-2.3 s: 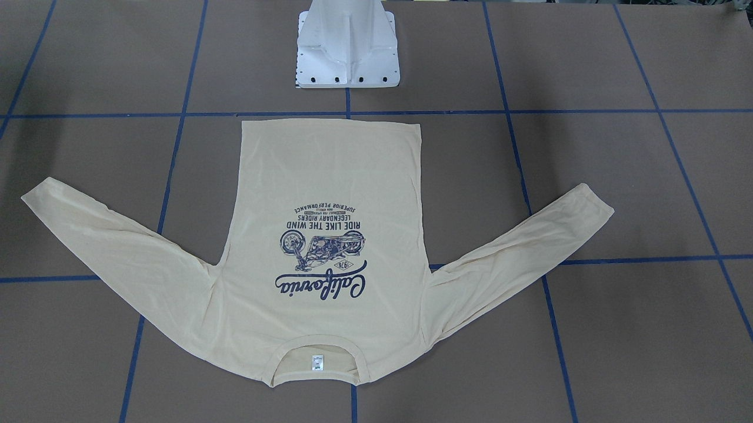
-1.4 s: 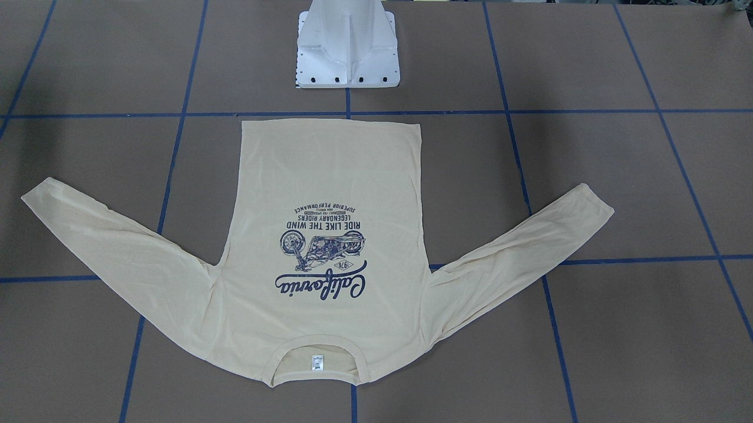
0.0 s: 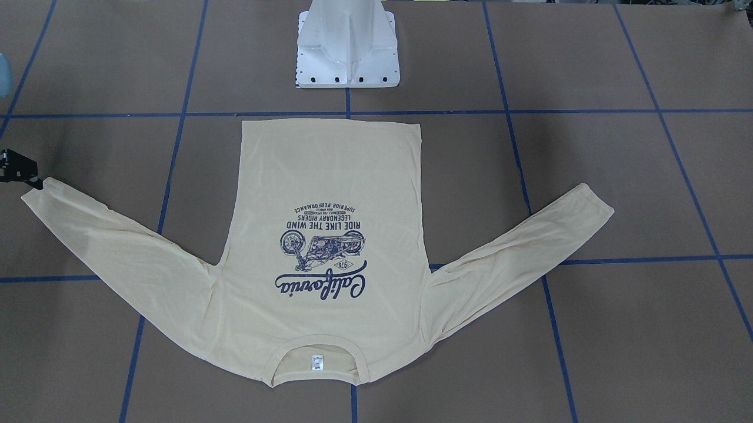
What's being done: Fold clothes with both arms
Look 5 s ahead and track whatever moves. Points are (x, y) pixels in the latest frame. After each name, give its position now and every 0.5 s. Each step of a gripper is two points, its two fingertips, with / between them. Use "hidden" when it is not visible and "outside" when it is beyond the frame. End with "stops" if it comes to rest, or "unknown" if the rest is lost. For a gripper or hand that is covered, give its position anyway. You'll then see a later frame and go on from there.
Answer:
robot's right gripper: (40, 187)/outside (36, 187)/outside (48, 192)/(4, 208) (56, 193)/(15, 209) (52, 188)/(11, 202) (56, 186)/(18, 200) (59, 187)/(23, 200) (56, 188)/(29, 198) (51, 190)/(45, 193) (51, 190)/(50, 191) (98, 210)/(96, 210)

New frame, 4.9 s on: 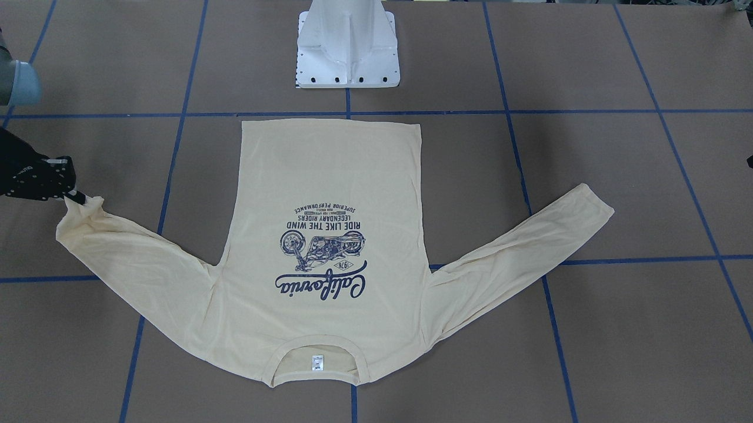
cream long-sleeve printed shirt: (325, 260) (336, 261) (346, 262) stops
robot's right gripper: (84, 202)/(83, 203) (148, 234)/(146, 235) (233, 262)/(231, 263) (319, 276)/(316, 277) (350, 278)/(348, 278) (367, 266)/(365, 266) (381, 266)/(379, 267) (409, 277)/(388, 284) (415, 271)/(369, 285) (400, 282)/(356, 293) (398, 282)/(359, 291)

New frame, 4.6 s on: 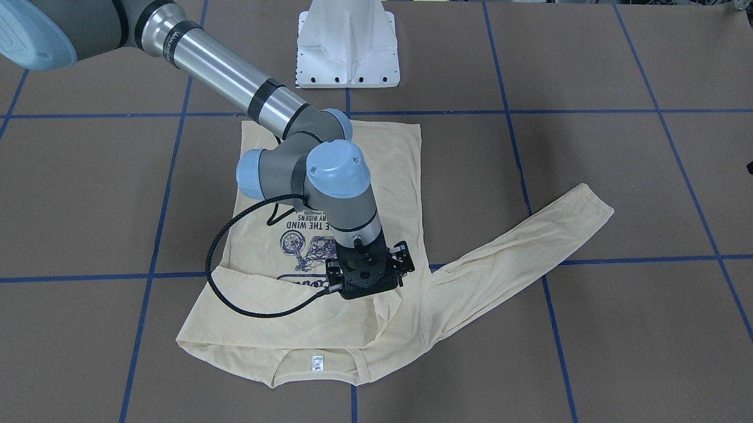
robot's left gripper: outside/(750, 172) outside/(751, 173) outside/(751, 174) outside/(751, 175) outside/(751, 175) outside/(752, 178) outside outside/(734, 195) (699, 200)/(660, 201) (646, 186)/(612, 190) (624, 184)/(592, 191)
robot's right gripper: (399, 284)/(356, 294) (398, 283)/(361, 291) (395, 294)/(379, 298) (399, 296)/(398, 297) (422, 300)/(411, 303) (441, 293)/(396, 306) (420, 282)/(372, 291) (331, 261)/(281, 268) (205, 245)/(147, 256) (94, 210)/(32, 223) (73, 172)/(12, 183)

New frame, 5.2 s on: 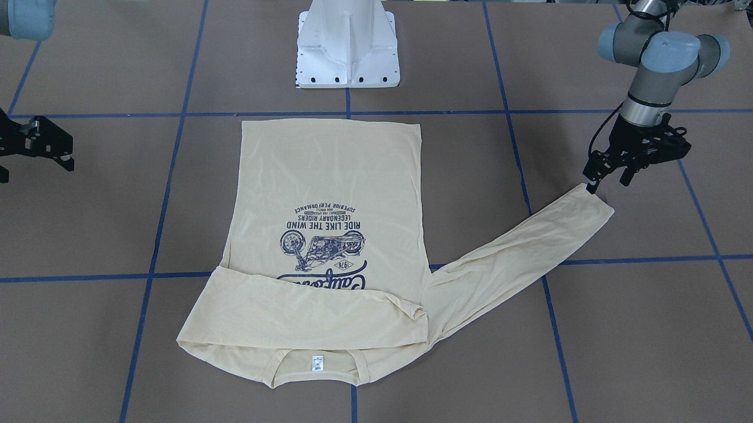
cream long-sleeve printed shirt: (351, 261) (351, 261) (351, 261) (350, 261) (349, 261) (348, 261) (338, 260) (326, 260) stops
robot's left gripper: (621, 186)/(590, 193) (601, 189)/(571, 196) (590, 192)/(571, 196) (580, 189)/(576, 190) (576, 188)/(576, 188) (556, 179)/(556, 179) (477, 177)/(477, 177) (336, 205)/(335, 205) (306, 239)/(305, 239) (294, 239)/(294, 239) (278, 221)/(278, 221)
robot's right gripper: (70, 167)/(10, 178) (68, 162)/(8, 173) (70, 158)/(10, 170) (70, 159)/(10, 171) (69, 162)/(8, 173) (65, 162)/(5, 173) (40, 155)/outside (22, 149)/outside (21, 150)/outside stops

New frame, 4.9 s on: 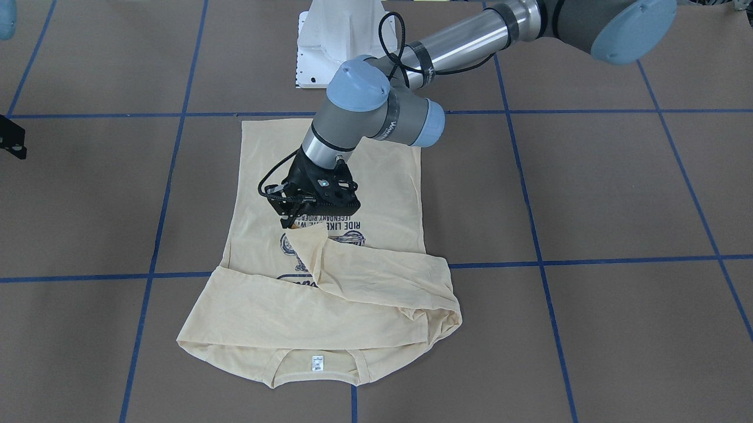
robot's left gripper: (285, 226)/(284, 226) (267, 225)/(242, 217) (285, 235)/(240, 219) (306, 248)/(266, 238) (308, 247)/(277, 244) (318, 234)/(292, 235) (317, 230)/(293, 234) (316, 231)/(293, 235) (317, 237)/(294, 241) (306, 240)/(289, 242) (295, 242)/(294, 242)

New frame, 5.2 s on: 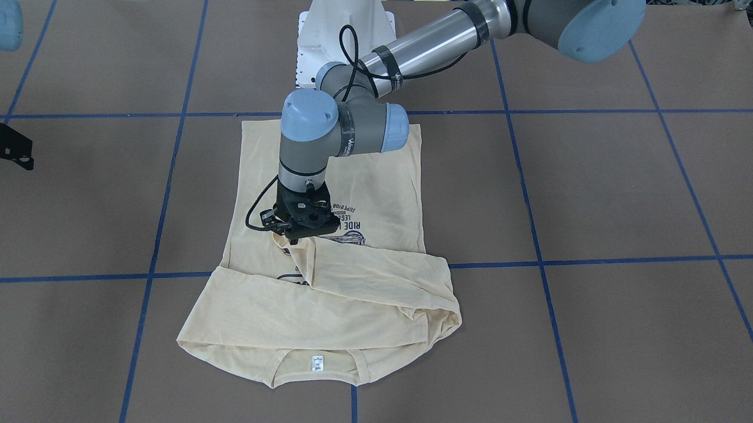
robot's left gripper: (292, 242)/(292, 242) (288, 241)/(287, 241) (306, 238)/(280, 242) (319, 234)/(278, 242) (314, 238)/(287, 244) (310, 241)/(293, 244) (293, 240)/(293, 240) (276, 242)/(276, 242) (268, 250)/(248, 251) (286, 246)/(241, 245) (339, 215)/(296, 214)
robot's right gripper: (30, 165)/outside (29, 166)/outside (29, 167)/outside (29, 167)/outside (29, 167)/outside (29, 168)/outside (29, 170)/outside (29, 170)/outside (29, 170)/outside (37, 169)/outside (93, 157)/(42, 165)

